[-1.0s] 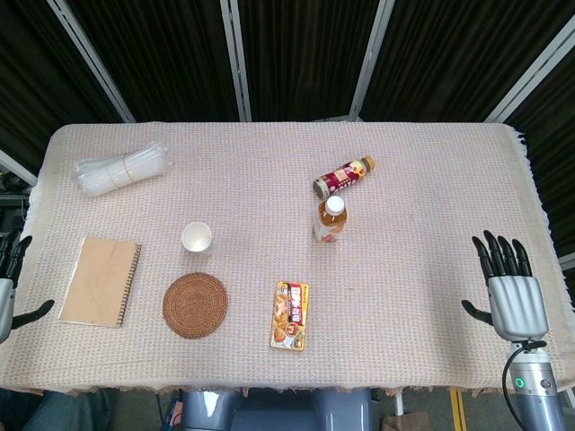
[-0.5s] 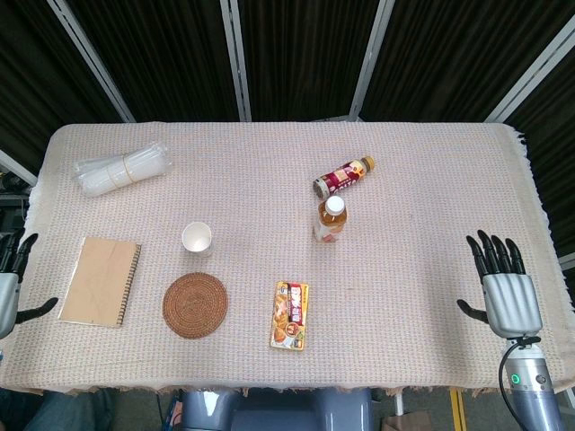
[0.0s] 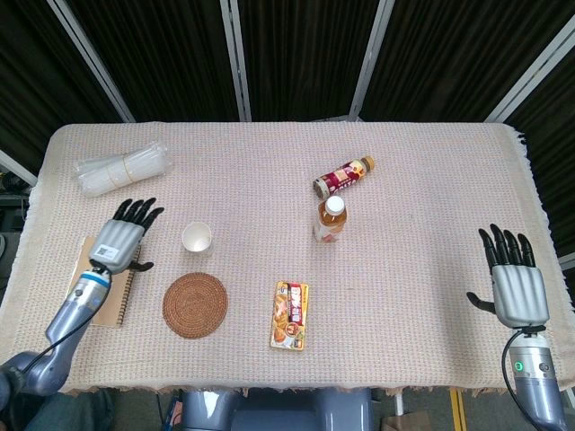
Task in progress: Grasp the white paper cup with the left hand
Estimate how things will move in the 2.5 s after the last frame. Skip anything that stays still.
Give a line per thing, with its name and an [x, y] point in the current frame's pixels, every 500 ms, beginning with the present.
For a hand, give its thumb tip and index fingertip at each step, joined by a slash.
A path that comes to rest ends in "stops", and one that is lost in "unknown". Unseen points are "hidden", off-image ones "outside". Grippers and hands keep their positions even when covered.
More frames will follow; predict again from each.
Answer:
white paper cup: [198, 240] [198, 240] [198, 242] [199, 248] [193, 274] [189, 290]
left robot hand: [152, 264]/[163, 209] [188, 261]/[199, 212] [199, 258]/[206, 226] [201, 263]/[208, 233] [195, 291]/[206, 256] [189, 309]/[207, 258]
right robot hand: [468, 294]/[480, 230] [480, 291]/[497, 227] [484, 290]/[501, 226] [485, 291]/[502, 227] stops

